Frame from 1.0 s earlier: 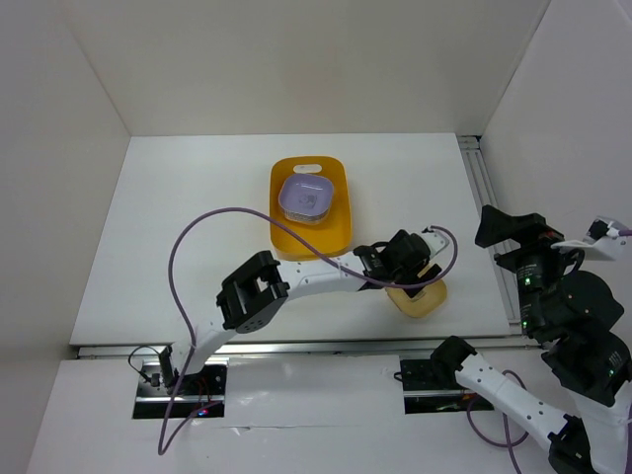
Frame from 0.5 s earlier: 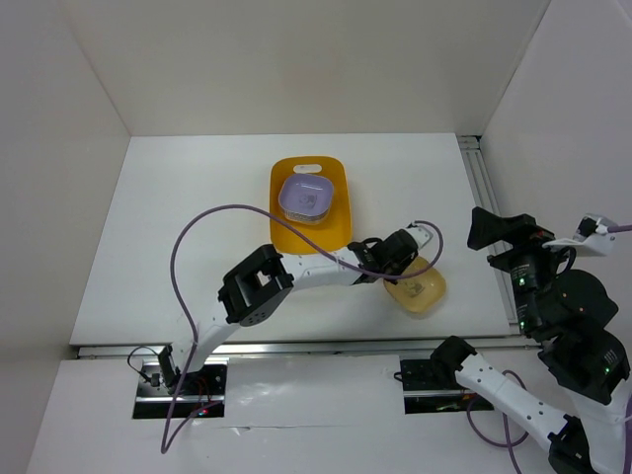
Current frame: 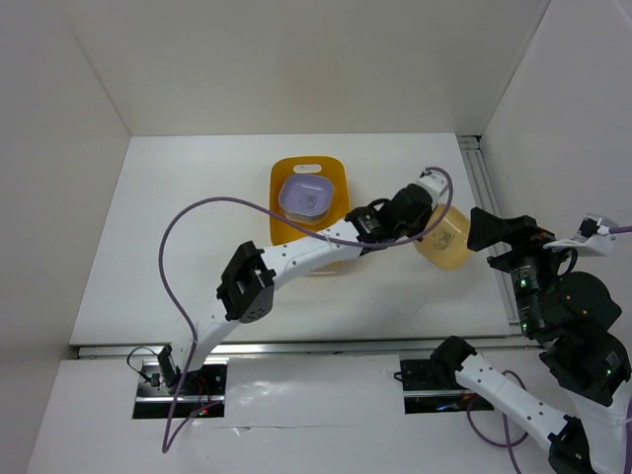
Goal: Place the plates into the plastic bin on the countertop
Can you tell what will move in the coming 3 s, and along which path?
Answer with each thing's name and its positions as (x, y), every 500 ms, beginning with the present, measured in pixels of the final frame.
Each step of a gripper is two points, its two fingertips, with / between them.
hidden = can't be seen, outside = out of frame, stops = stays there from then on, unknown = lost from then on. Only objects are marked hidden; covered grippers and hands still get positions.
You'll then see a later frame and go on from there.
yellow square plate: (443, 237) (346, 180) (301, 164) (305, 189) stops
robot's left gripper: (421, 221)/(421, 221) (308, 163)/(308, 163) (272, 154)/(272, 154) (279, 168)/(293, 170) (259, 169)/(290, 169) (208, 252)/(243, 247) (181, 269)/(214, 263)
robot's right gripper: (475, 206)/(510, 221) (461, 208)/(497, 221) (441, 207)/(477, 217) (431, 206)/(467, 216) (428, 207)/(466, 215) (419, 212)/(457, 216) (419, 215)/(457, 221)

